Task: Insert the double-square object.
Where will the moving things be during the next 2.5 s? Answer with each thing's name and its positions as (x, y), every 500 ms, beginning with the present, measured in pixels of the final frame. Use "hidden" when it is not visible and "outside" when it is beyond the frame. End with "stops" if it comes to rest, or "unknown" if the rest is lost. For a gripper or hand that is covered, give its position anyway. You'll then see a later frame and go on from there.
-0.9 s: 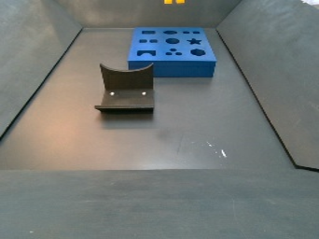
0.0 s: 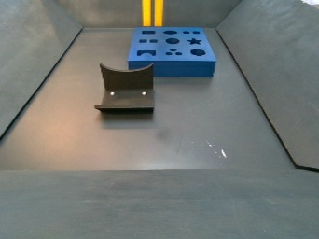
yellow double-square peg: (153, 12) (145, 15) (147, 18) (148, 19) stops

